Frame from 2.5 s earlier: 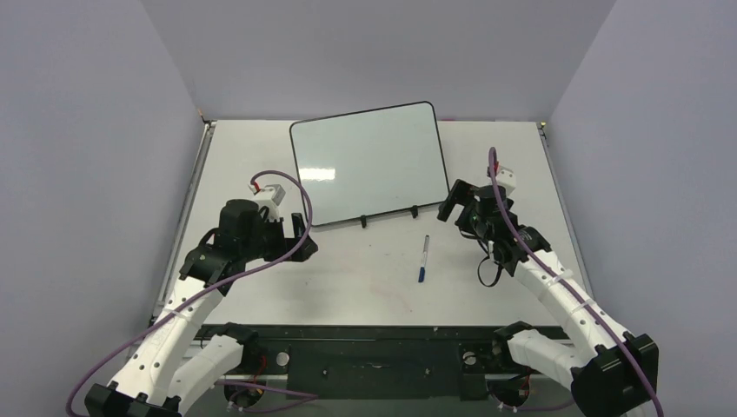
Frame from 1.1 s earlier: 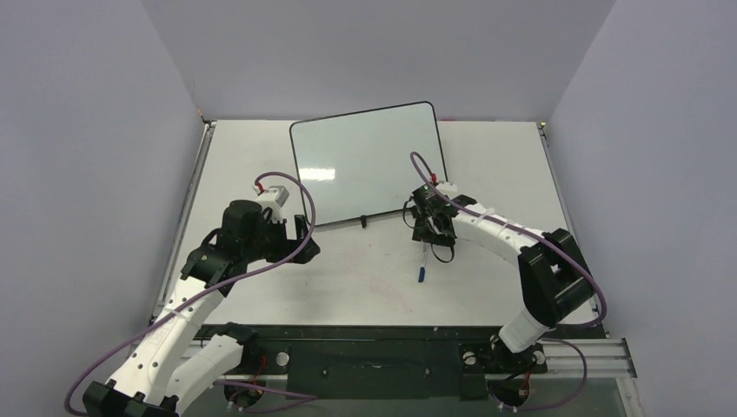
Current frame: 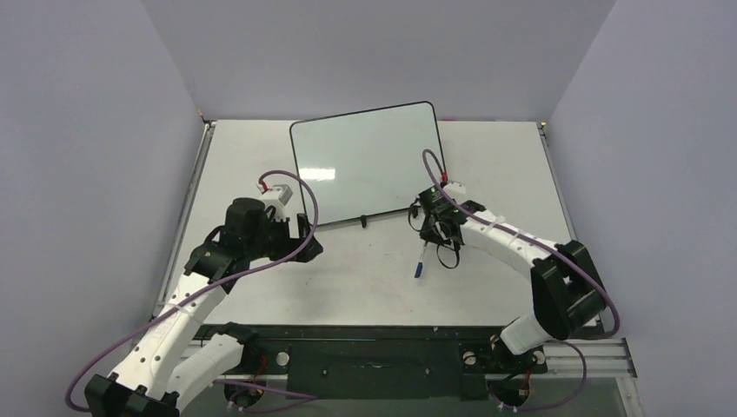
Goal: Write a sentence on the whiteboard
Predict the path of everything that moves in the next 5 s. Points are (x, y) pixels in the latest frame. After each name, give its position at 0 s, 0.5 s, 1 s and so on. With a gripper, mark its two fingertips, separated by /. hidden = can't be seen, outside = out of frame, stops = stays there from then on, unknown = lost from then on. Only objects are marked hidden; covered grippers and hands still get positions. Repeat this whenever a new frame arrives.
white marker: (424, 251) (415, 221) (419, 211) (422, 206) (425, 203) (426, 202) (427, 200) (428, 193) (400, 182) (389, 192) (386, 209)
blue marker cap: (418, 271) (405, 240) (405, 227) (409, 222) (411, 218) (411, 216) (412, 215) hidden hidden hidden hidden
robot's left gripper: (294, 245)/(322, 247) (343, 240)/(364, 243) (380, 226)/(397, 231) (396, 218)/(410, 224) (399, 216)/(410, 221) (408, 215)/(415, 218) (416, 213)/(418, 214) (416, 211)/(418, 212) (376, 188)/(378, 189) (365, 198)/(366, 200) (365, 211)/(365, 212)
robot's right gripper: (427, 237)/(430, 238) (424, 203)/(427, 205) (431, 193)/(432, 196) (436, 189)/(437, 192) (437, 188)/(439, 191) (437, 187)/(439, 190) (438, 189)/(440, 191) (433, 174)/(449, 192) (407, 181)/(424, 180) (388, 202)/(394, 189) (377, 220)/(380, 209)

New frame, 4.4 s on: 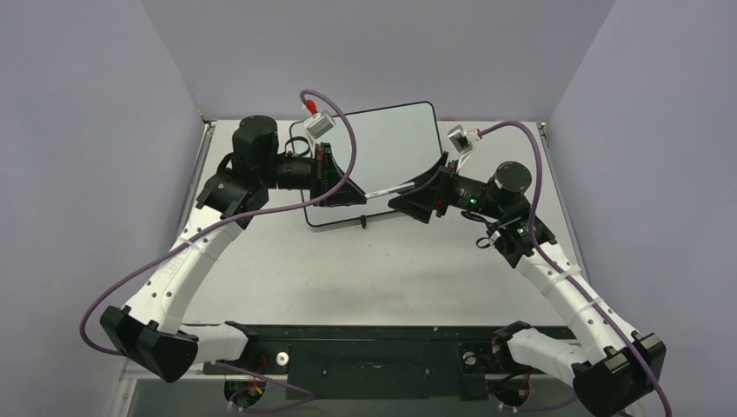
white marker: (389, 190) (386, 207) (385, 221) (385, 220) (385, 218) (382, 221) (381, 222) (381, 222) (380, 219) stops
robot's left gripper: (366, 195)/(366, 197) (365, 210)/(365, 212) (365, 221)/(366, 222) (366, 222)/(366, 224) (365, 222)/(365, 224) (361, 224)/(362, 226) (361, 224)/(361, 226) (361, 225)/(361, 227) (356, 208)/(359, 218) (353, 211)/(356, 220) (355, 215)/(356, 217)
robot's right gripper: (389, 201)/(396, 187) (378, 220)/(380, 209) (373, 224)/(375, 215) (372, 222)/(374, 216) (372, 220)/(372, 213) (370, 228)/(371, 221) (370, 227)/(370, 222) (370, 224)/(370, 222) (369, 218)/(370, 216) stops

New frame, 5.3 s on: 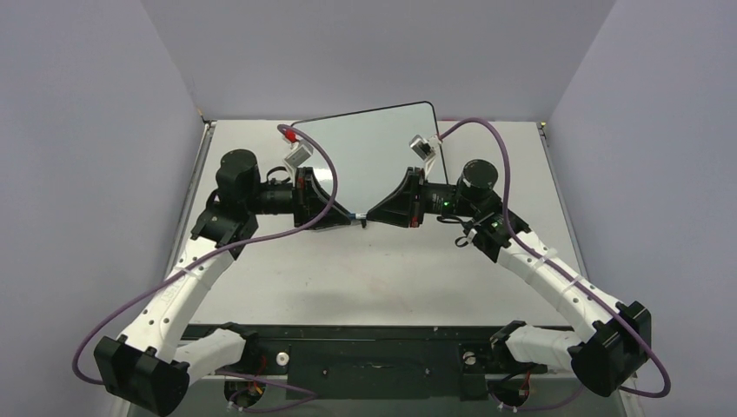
white marker: (375, 215) (373, 213) (388, 204) (424, 192) (441, 193) (447, 196) (450, 194) (457, 193) (462, 194) (464, 199) (465, 201)
blue marker cap: (349, 217) (335, 208) (329, 210) hidden hidden (381, 280) stops
robot's left gripper: (349, 215)/(349, 217) (337, 210)/(338, 212) (327, 206)/(329, 207) (356, 247)/(359, 248) (375, 273)/(378, 274) (379, 269)/(388, 272) (376, 254)/(390, 261) (331, 176)/(348, 178) (314, 121)/(340, 119) (321, 98)/(342, 93) (329, 116)/(345, 110)
robot's right gripper: (368, 214)/(368, 212) (370, 214)/(370, 212) (386, 201)/(388, 200) (419, 188)/(422, 188) (437, 190)/(440, 191) (440, 192)/(443, 193) (444, 190)/(447, 191) (456, 187)/(460, 188) (458, 192)/(462, 193) (461, 196)/(464, 197) (461, 200)/(465, 201)

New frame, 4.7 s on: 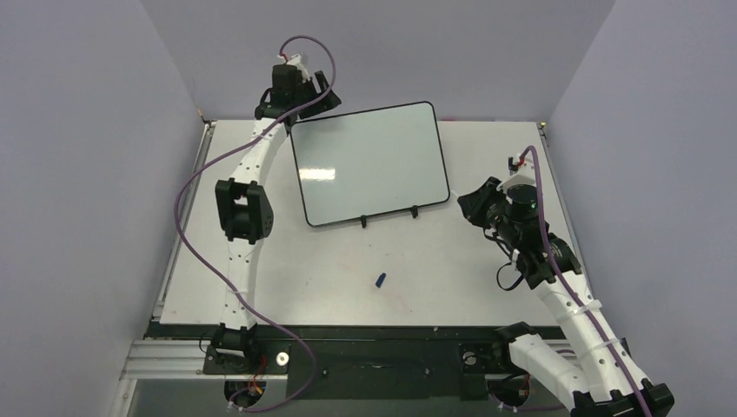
black-framed whiteboard: (370, 162) (370, 164) (374, 175) (380, 187) (386, 198) stops
white marker: (465, 200) (465, 202) (465, 202) (465, 202) (465, 204) (464, 205) (459, 203) (448, 200) stops
robot's left gripper: (321, 108)/(339, 101) (331, 116)/(345, 111) (341, 124)/(355, 122) (353, 136)/(365, 137) (358, 151)/(370, 153) (345, 141)/(367, 143) (298, 166)/(317, 161) (309, 133)/(324, 130) (336, 151)/(341, 147) (347, 156)/(352, 153) (351, 160)/(353, 159)
robot's right gripper: (461, 199)/(465, 200) (462, 200)/(465, 201) (462, 200)/(465, 201) (462, 201)/(465, 202) (461, 202)/(465, 203) (461, 202)/(464, 203) (455, 199)/(459, 200) (435, 196)/(439, 196) stops

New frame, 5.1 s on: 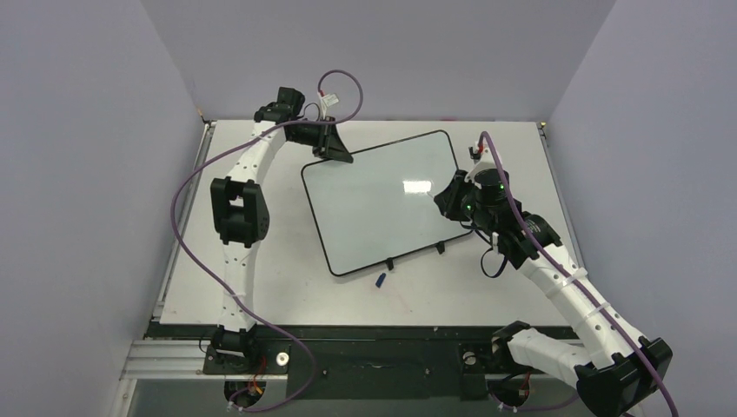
white marker: (444, 200) (442, 202) (434, 206) (421, 208) (408, 206) (391, 209) (380, 207) (371, 202) (363, 197) (355, 199) (351, 205)
robot's left gripper: (352, 161)/(353, 160) (356, 162)/(357, 162) (358, 165)/(359, 166) (359, 165)/(360, 166) (357, 169)/(358, 170) stops
robot's right gripper: (436, 198)/(440, 199) (434, 199)/(439, 200) (428, 203)/(432, 203) (411, 205)/(415, 205) (405, 201)/(409, 200) (385, 208)/(389, 206) (372, 204)/(376, 202) (370, 199)/(375, 197) (360, 194)/(365, 192) (347, 197)/(351, 195) (344, 202)/(348, 200)

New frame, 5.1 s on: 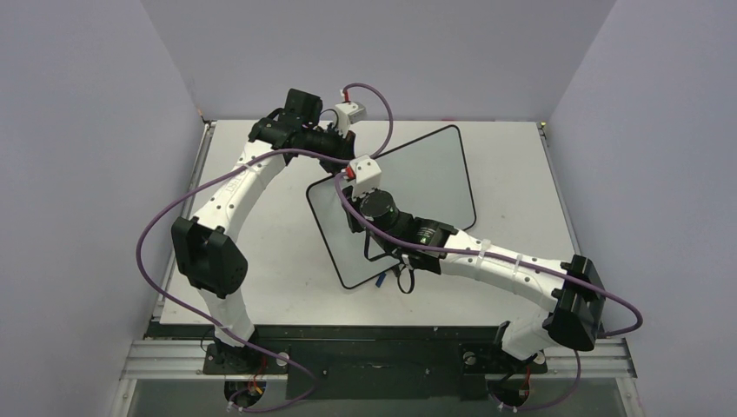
white marker: (350, 206) (351, 211) (361, 223) (362, 218) (366, 202) (365, 206) (364, 211) (365, 214) (377, 213) (375, 210) (372, 208)
robot's right gripper: (344, 202)/(348, 200) (346, 207)/(350, 205) (355, 219)/(359, 217) (356, 211)/(360, 209) (359, 197)/(363, 196) (355, 199)/(359, 198) (351, 210)/(355, 209) (360, 210)/(364, 209) (372, 210)/(376, 208) (367, 203)/(371, 201) (366, 203)/(370, 202)

